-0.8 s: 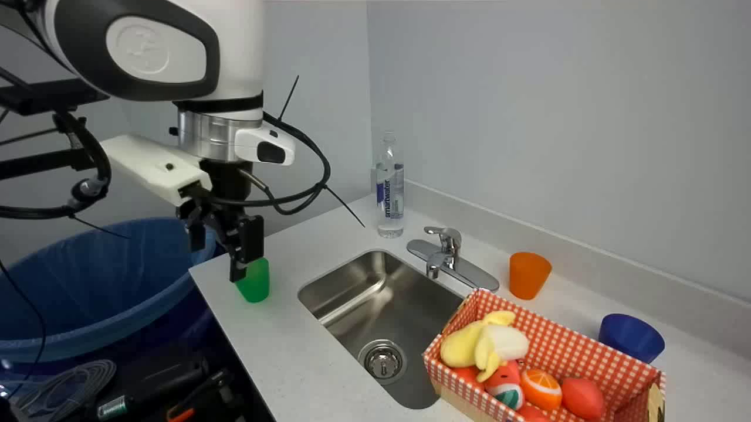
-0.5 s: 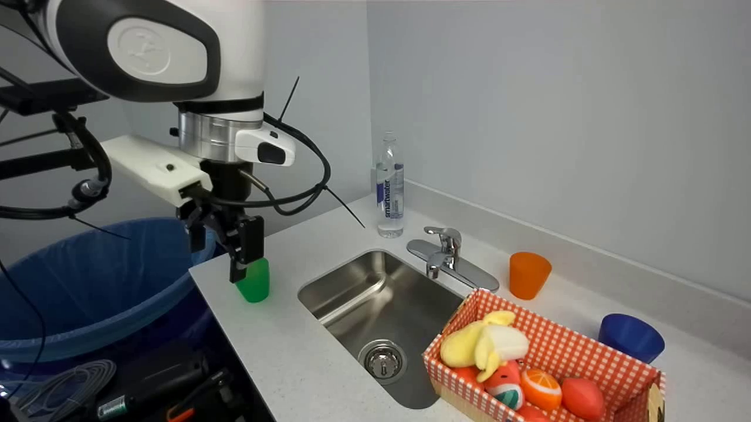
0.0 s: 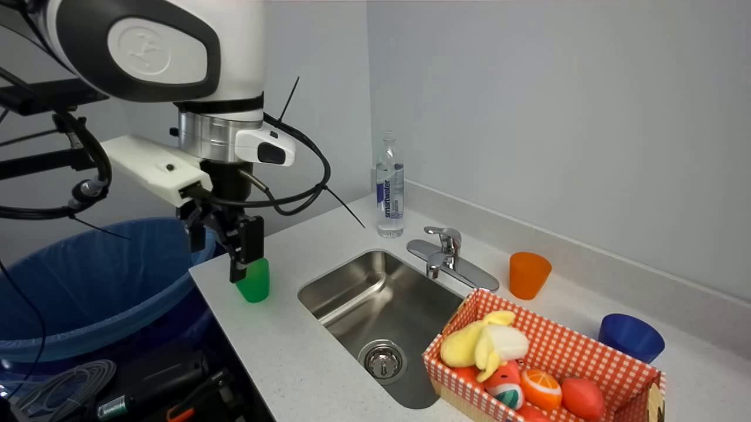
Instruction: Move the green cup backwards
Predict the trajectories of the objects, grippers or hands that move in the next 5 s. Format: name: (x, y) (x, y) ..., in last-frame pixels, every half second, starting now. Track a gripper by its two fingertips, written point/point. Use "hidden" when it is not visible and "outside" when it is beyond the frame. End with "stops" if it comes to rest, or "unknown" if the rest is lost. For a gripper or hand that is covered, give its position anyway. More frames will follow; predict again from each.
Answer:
green plastic cup: (251, 279) (251, 279) (251, 279) (251, 279) (251, 279) (251, 279) (251, 279) (251, 279) (265, 266) (294, 255) (322, 243)
gripper: (237, 279)/(200, 252) (237, 279)/(200, 252) (237, 279)/(200, 252) (261, 270)/(224, 247) (264, 271)/(230, 252) (273, 274)/(239, 260) (276, 275)/(243, 264) (274, 278)/(257, 272) (279, 265)/(278, 265) (307, 255)/(306, 255) (341, 241)/(340, 241)

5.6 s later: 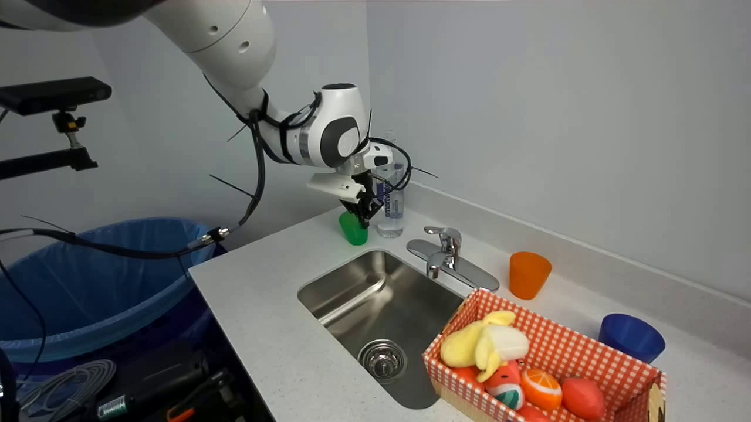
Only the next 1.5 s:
green plastic cup: (353, 227) (350, 224) (339, 222) (336, 222)
gripper: (366, 227)/(364, 227) (364, 225)/(363, 224) (349, 223)/(346, 222) (347, 224)/(330, 217)

